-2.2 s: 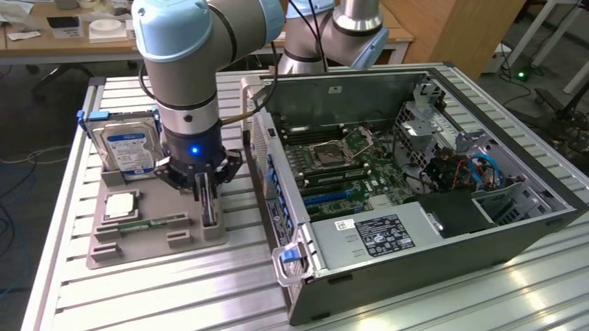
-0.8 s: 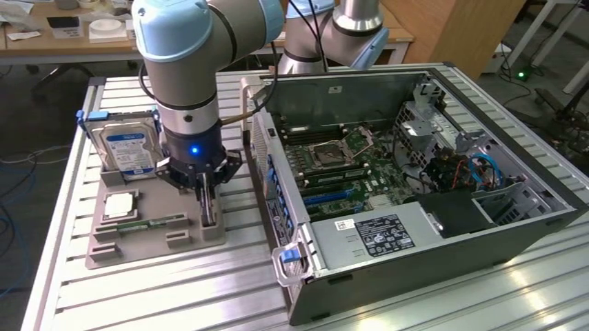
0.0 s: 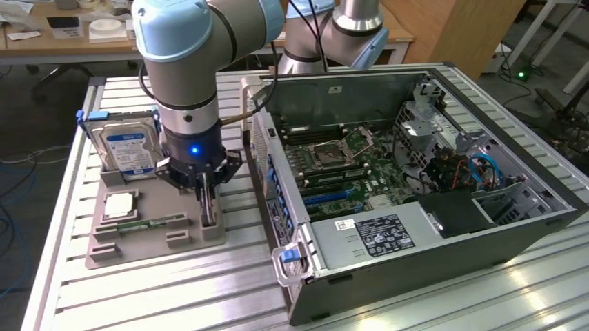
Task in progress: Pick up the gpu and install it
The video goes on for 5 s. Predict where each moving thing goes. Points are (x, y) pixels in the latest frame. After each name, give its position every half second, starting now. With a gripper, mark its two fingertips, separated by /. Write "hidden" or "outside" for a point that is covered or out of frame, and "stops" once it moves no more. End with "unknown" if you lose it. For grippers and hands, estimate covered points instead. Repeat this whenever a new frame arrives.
graphics card: (206, 191) (205, 185) (203, 178) (202, 172) (200, 162) (198, 152) (197, 140) (195, 129) (196, 121) (198, 115) (200, 108)
gripper: (211, 196)/(200, 197) (210, 192)/(199, 193) (209, 184)/(198, 185) (208, 175)/(196, 176) (207, 166)/(194, 167) (205, 156)/(193, 157) (204, 145)/(191, 146) (202, 134)/(189, 135) (200, 121)/(186, 122) (199, 109)/(184, 110) (198, 108)/(184, 109)

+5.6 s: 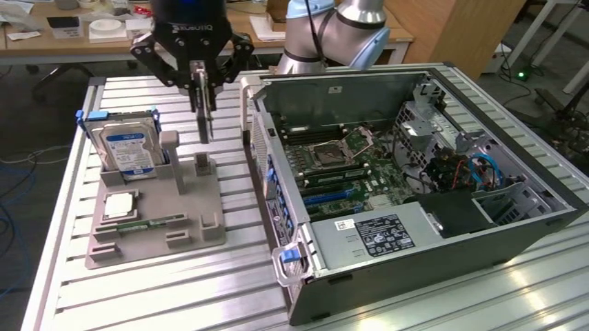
graphics card: (202, 100) (216, 99) (231, 98) (244, 97) (253, 96) (258, 96) (269, 95) (281, 94) (293, 94) (305, 93) (316, 92)
gripper: (208, 107)/(194, 108) (223, 106)/(209, 107) (236, 105)/(223, 106) (248, 104)/(234, 105) (254, 104)/(241, 104) (261, 103)/(248, 104) (268, 103)/(255, 103) (276, 102)/(264, 103) (287, 101)/(274, 102) (303, 100)/(291, 101) (312, 99)/(300, 100)

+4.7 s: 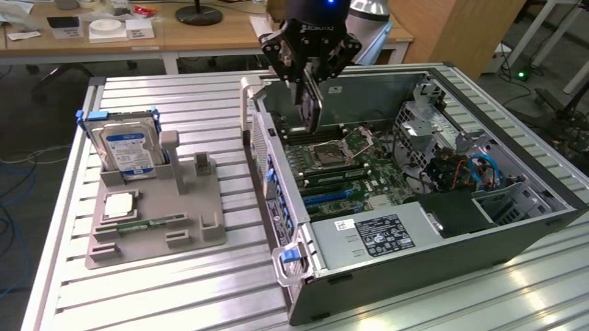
graphics card: (310, 93) (320, 92) (331, 91) (340, 91) (348, 90) (356, 90) (364, 90) (371, 89) (379, 88) (386, 88) (389, 87)
gripper: (307, 100)/(295, 101) (316, 99)/(304, 100) (328, 98)/(317, 99) (337, 98)/(325, 98) (345, 97)/(333, 98) (352, 97)/(341, 97) (359, 96)/(348, 97) (366, 96)/(356, 96) (374, 95)/(364, 96) (382, 94)/(372, 95) (386, 94)/(375, 95)

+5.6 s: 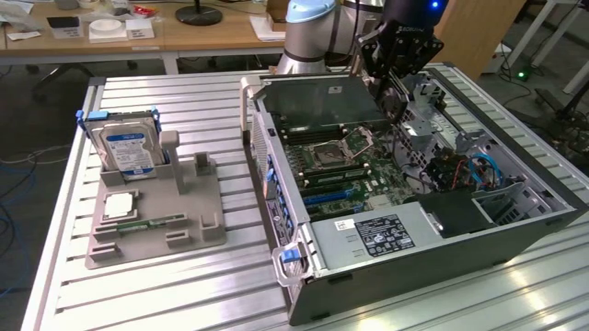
graphics card: (389, 87) (388, 87) (387, 87) (387, 87) (385, 87) (383, 87) (381, 86) (380, 86) stops

